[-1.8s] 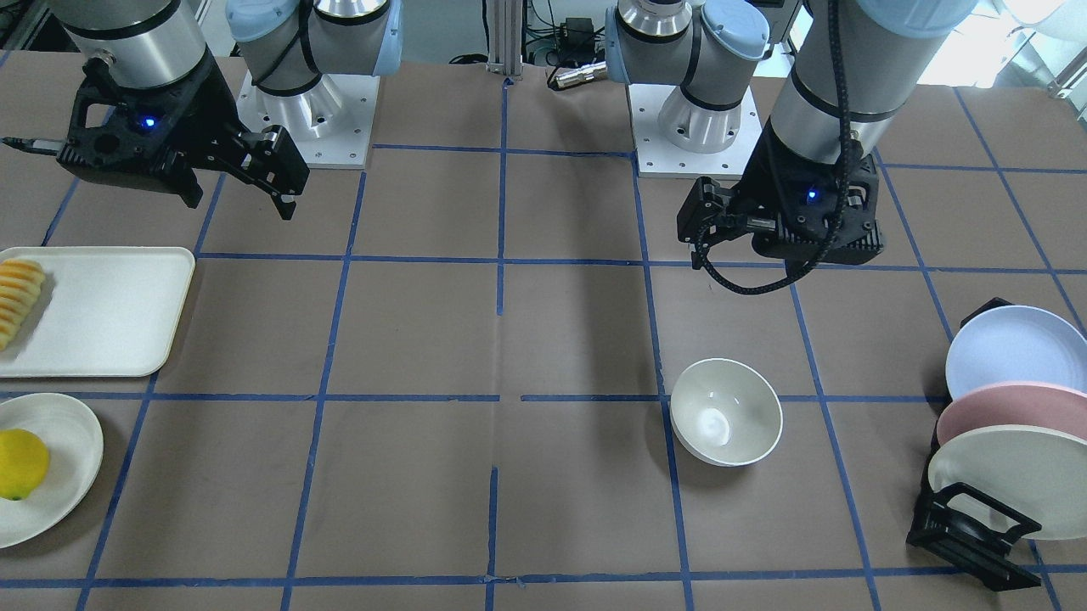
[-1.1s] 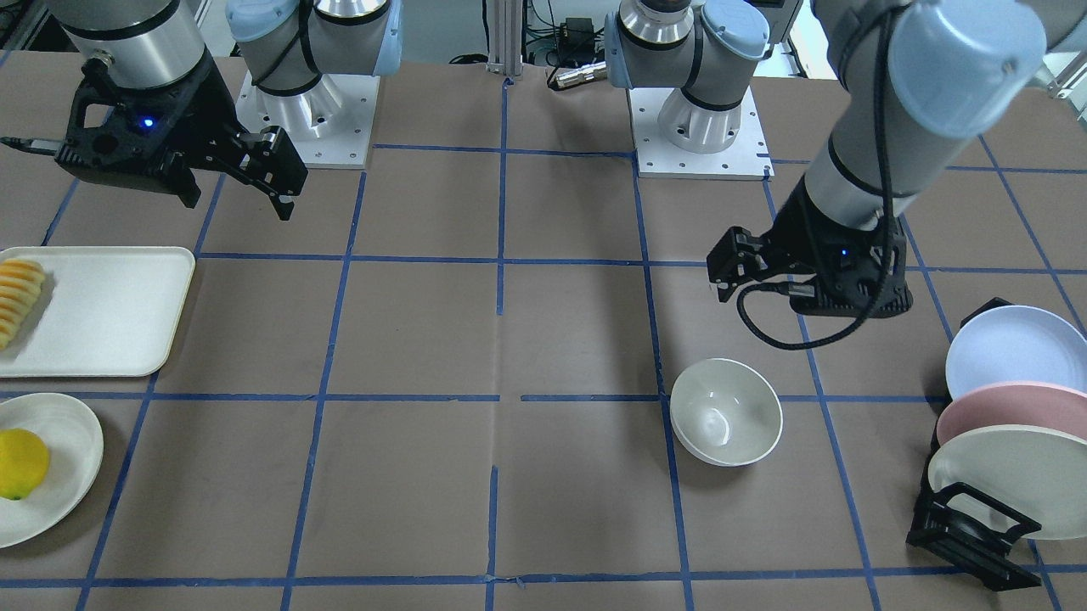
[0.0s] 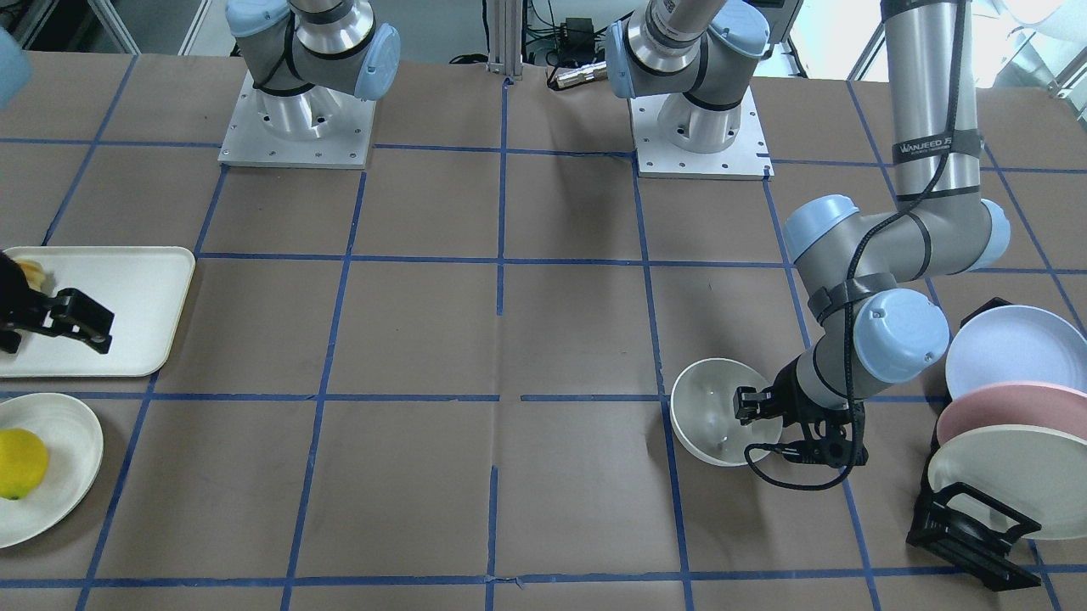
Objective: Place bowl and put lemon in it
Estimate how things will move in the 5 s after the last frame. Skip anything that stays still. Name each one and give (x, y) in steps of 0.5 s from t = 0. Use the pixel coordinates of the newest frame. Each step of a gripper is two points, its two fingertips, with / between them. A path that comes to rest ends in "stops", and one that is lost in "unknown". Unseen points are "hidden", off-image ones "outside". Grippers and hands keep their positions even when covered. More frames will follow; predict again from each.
white bowl: (725, 412) (677, 405) (628, 399) (573, 393) (517, 389) (496, 388) stops
yellow lemon: (19, 463) (19, 463) (19, 463) (14, 460) (8, 455) (84, 436) (215, 407) (347, 377) (446, 377) (489, 390) (495, 393)
robot's left gripper: (782, 419)/(741, 418) (761, 420)/(761, 420) (697, 405)/(697, 405) (579, 393)/(579, 393) (549, 387)/(549, 387) (561, 391)/(538, 391) (660, 371)/(596, 367) (753, 296)/(678, 288) (765, 267)/(685, 259) stops
robot's right gripper: (103, 346)/(18, 344) (34, 408)/outside (35, 438)/outside (51, 446)/outside (34, 449)/outside (44, 414)/outside (203, 367)/(147, 369) (387, 345)/(336, 342) (481, 369)/(434, 368) (521, 376)/(478, 376) (525, 382)/(484, 382)

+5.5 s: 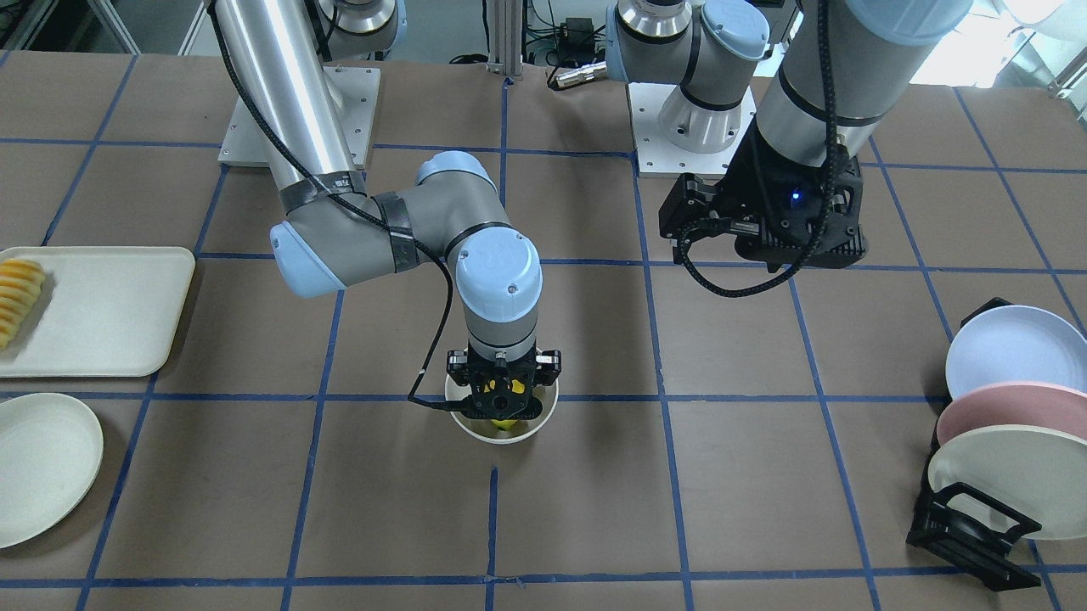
robot's right gripper: (525, 387)/(485, 387) (530, 386)/(468, 385) (481, 368)/(411, 361) (354, 307)/(277, 289) (329, 258)/(250, 241) (309, 256)/(228, 243) (304, 244)/(222, 232) stops

